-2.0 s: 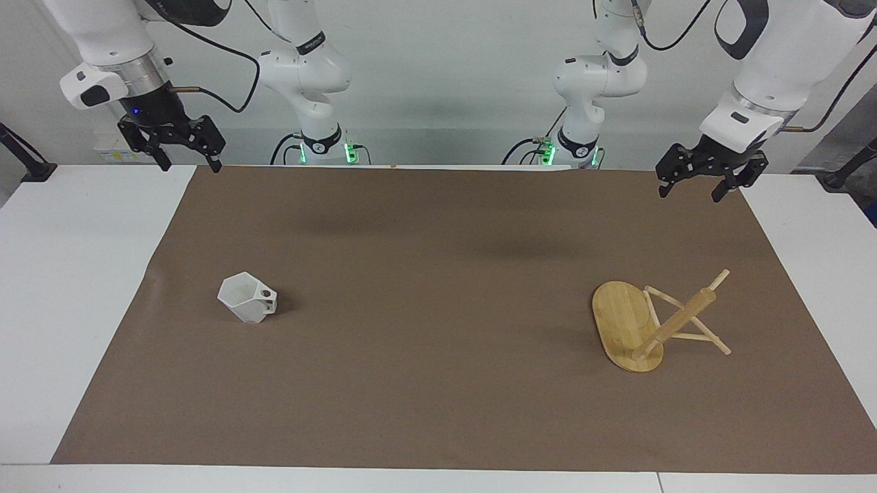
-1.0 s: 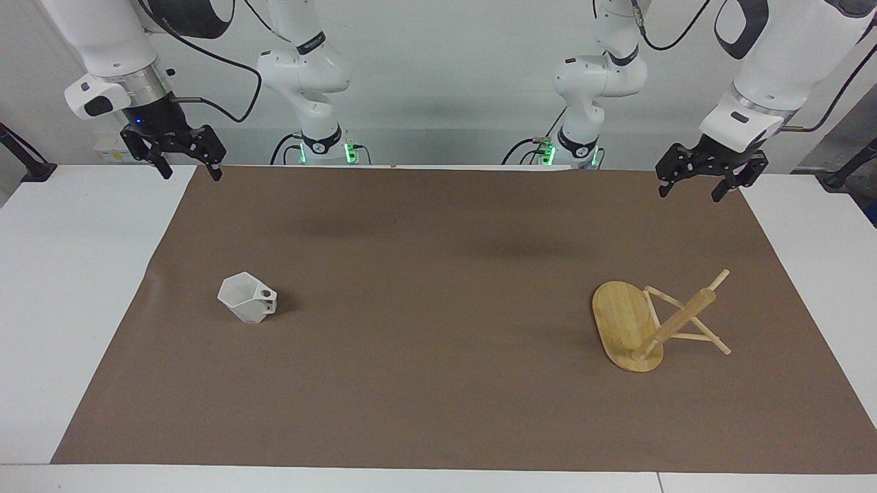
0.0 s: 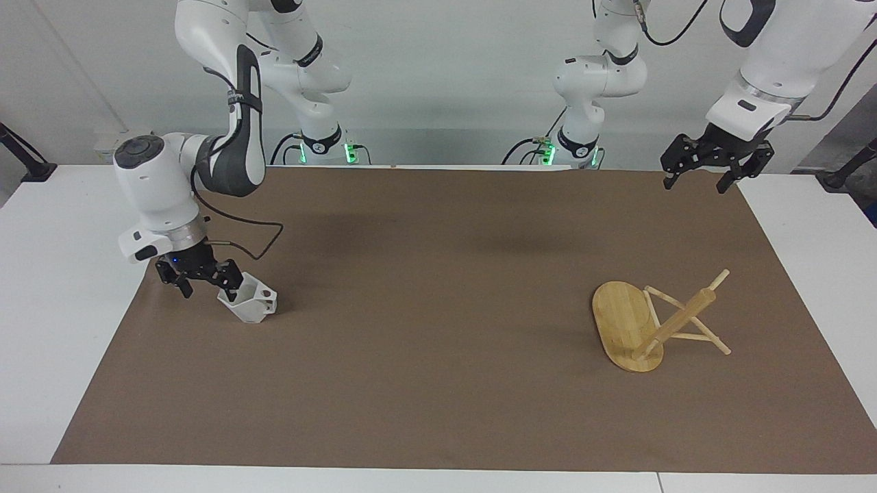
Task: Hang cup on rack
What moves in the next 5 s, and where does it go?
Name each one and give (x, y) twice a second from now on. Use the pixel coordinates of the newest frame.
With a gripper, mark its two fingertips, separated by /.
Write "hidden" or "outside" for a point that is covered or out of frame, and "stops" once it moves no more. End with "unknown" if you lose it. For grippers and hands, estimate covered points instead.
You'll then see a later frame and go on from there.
white hexagonal cup: (247, 297) (247, 297) (247, 300) (247, 300) (239, 301) (221, 284) (242, 257) (325, 195) (396, 182) (451, 186) (504, 198)
robot's left gripper: (669, 185)/(719, 189) (670, 183)/(719, 187) (670, 181)/(719, 184) (670, 180)/(719, 183) (670, 180)/(719, 183) (673, 184)/(723, 189) (672, 182)/(720, 199) (657, 175)/(699, 206) (629, 165)/(664, 201) (582, 150)/(608, 190) (561, 154)/(584, 195)
robot's right gripper: (191, 295)/(232, 298) (202, 302)/(242, 305) (208, 303)/(246, 304) (224, 307)/(234, 308) (219, 304)/(221, 304) (189, 277)/(191, 277) (246, 243)/(248, 242) (315, 203)/(316, 202) (400, 196)/(401, 195) (473, 209)/(475, 208) (484, 212)/(485, 211)

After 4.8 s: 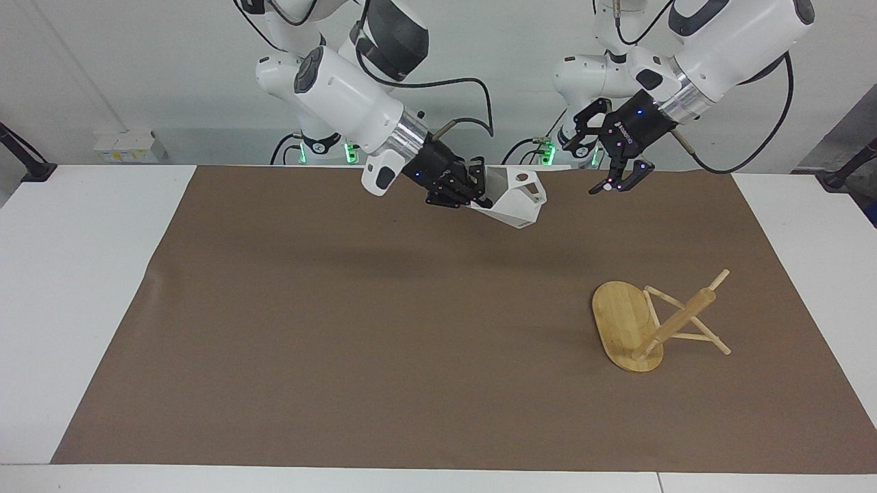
white hexagonal cup: (510, 196) (497, 200) (497, 206) (497, 210) (499, 212) (500, 212) (500, 212) (499, 213) (498, 214) (497, 217) (512, 224)
robot's left gripper: (567, 150)/(593, 190) (559, 164)/(579, 206) (534, 179)/(554, 219) (513, 178)/(532, 217) (508, 190)/(528, 229) (505, 201)/(528, 240) (495, 204)/(518, 238) (496, 207)/(517, 238) (496, 208)/(517, 238) (495, 209)/(515, 238) (506, 214)/(529, 242)
robot's right gripper: (487, 209)/(489, 208) (477, 213)/(478, 212) (474, 216)/(475, 215) (479, 224)/(480, 223) (480, 226)/(481, 225) (480, 225)/(482, 224) (479, 226)/(481, 225) (479, 227)/(480, 226) (478, 230)/(484, 226) (458, 237)/(495, 215) (427, 238)/(468, 213)

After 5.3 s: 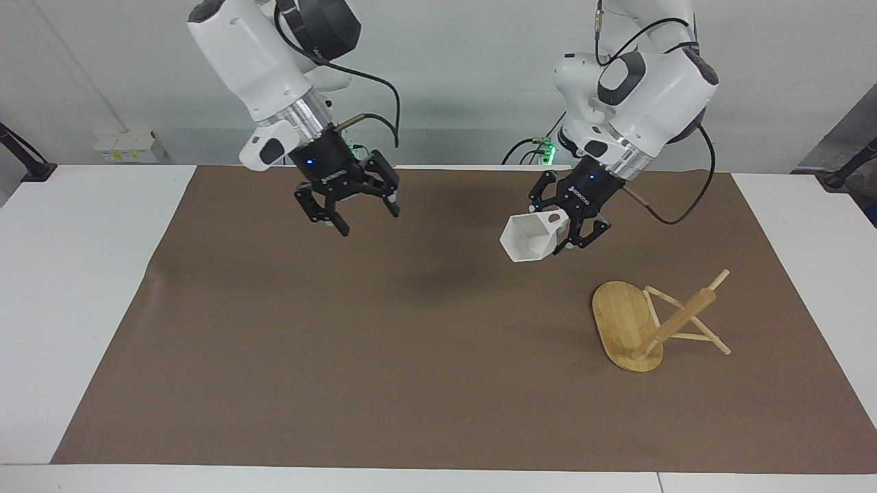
white hexagonal cup: (533, 236) (570, 256) (588, 266) (598, 281) (606, 286) (621, 295) (627, 300) (646, 305) (651, 311) (654, 320) (654, 320)
robot's left gripper: (528, 225)/(554, 251) (561, 241)/(591, 262) (579, 255)/(611, 272) (582, 266)/(614, 280) (583, 270)/(616, 280) (598, 280)/(630, 288) (604, 287)/(636, 293) (618, 291)/(648, 294) (623, 291)/(655, 295) (629, 288)/(669, 291) (644, 263)/(687, 268)
robot's right gripper: (351, 232)/(397, 214) (209, 216)/(262, 212) (172, 197)/(227, 197) (191, 177)/(245, 176) (206, 178)/(258, 174) (199, 177)/(250, 173) (186, 175)/(239, 174) (184, 176)/(237, 175) (177, 175)/(230, 175) stops

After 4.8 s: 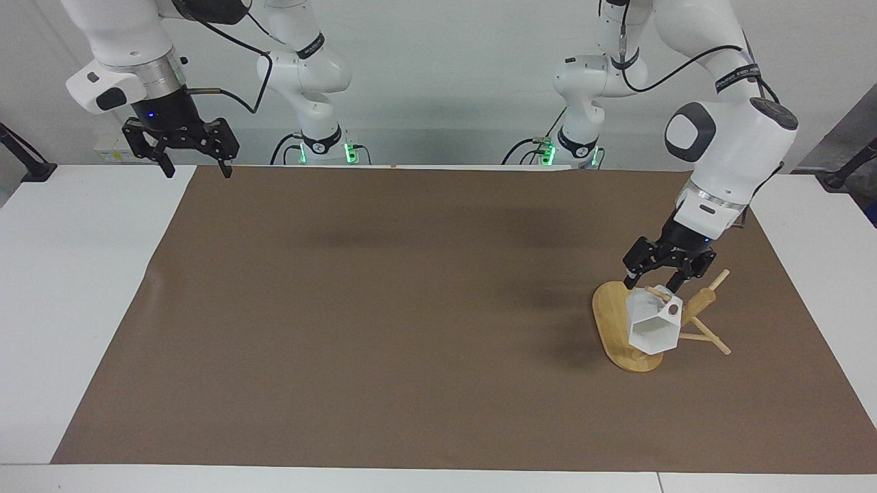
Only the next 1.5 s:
robot's left gripper: (640, 274)/(680, 278) (657, 240)/(702, 245) (676, 199)/(726, 204) (673, 187)/(723, 193)

